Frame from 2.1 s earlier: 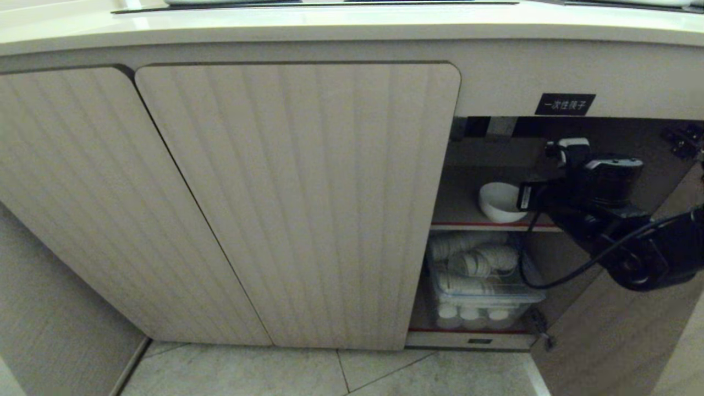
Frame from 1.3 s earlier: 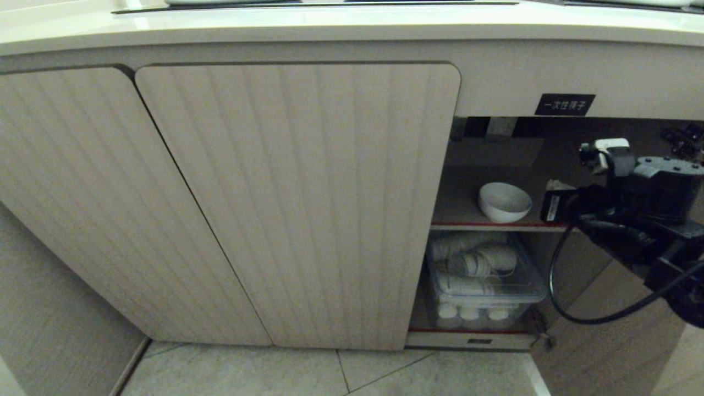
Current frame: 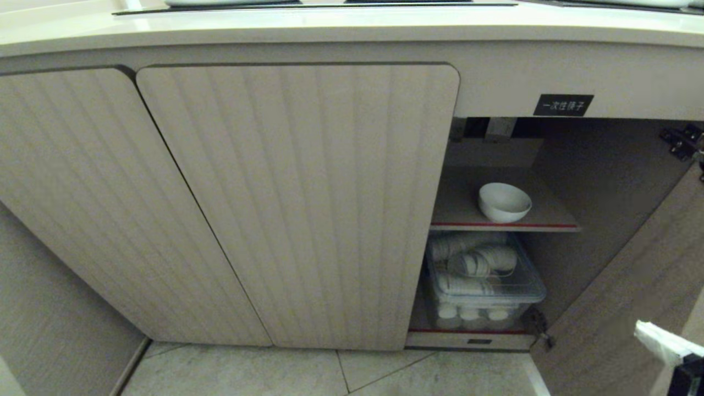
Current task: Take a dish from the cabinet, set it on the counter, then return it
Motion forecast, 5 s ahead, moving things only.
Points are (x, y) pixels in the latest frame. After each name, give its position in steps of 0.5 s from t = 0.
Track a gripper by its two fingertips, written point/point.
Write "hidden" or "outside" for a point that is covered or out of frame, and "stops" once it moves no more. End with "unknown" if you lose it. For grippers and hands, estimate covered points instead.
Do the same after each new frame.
beige ribbed cabinet door: (653, 328) (653, 328) (653, 328) (653, 328) (653, 328) (653, 328) (652, 326) (648, 315) (641, 295) (635, 275) (631, 266)
robot's right gripper: (639, 330)/(641, 330) (672, 391)/(674, 391) outside outside outside stops

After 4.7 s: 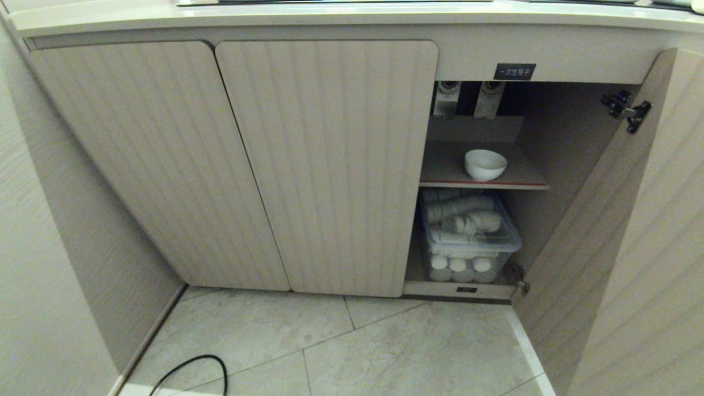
beige ribbed cabinet door: (631, 266) (632, 266) (638, 271) (619, 271) (610, 271) stops

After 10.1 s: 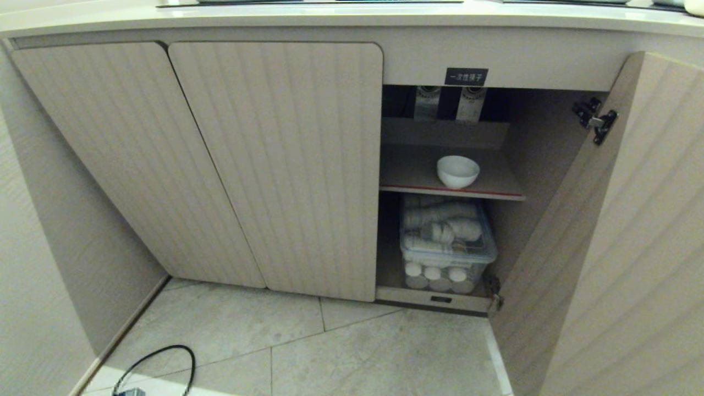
beige ribbed cabinet door: (608, 271) (608, 271) (608, 271) (608, 271) (607, 271) (605, 271) (604, 271) (602, 270) (597, 264) (591, 259) (583, 253)
robot's right gripper: outside outside outside outside outside outside outside outside outside outside (674, 192)/(677, 192)

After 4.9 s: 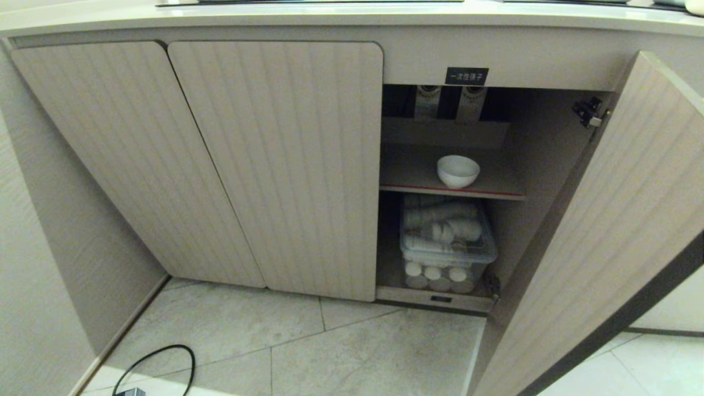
beige ribbed cabinet door: (585, 254) (568, 245) (535, 234) (501, 222) (488, 210) (487, 198) (485, 186) (485, 181) (485, 176) stops
robot's right gripper: (679, 193)/(683, 194) (630, 178)/(633, 178) (556, 166)/(560, 166) (490, 157)/(493, 157) (451, 143)/(454, 144) (446, 135)/(449, 135) (446, 127)/(449, 128) (440, 125)/(442, 125) (439, 136)/(441, 136) (455, 130)/(458, 129) (500, 147)/(502, 147)

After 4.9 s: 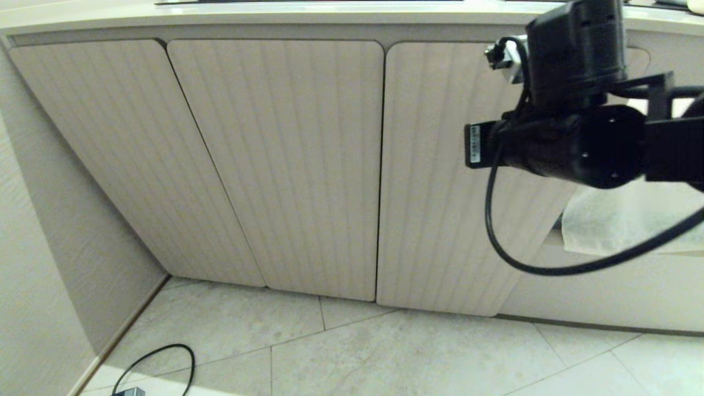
robot's right gripper: (483, 139)/(485, 139) (572, 187)/(575, 186) (668, 236)/(671, 236) (702, 306)/outside outside outside outside outside stops

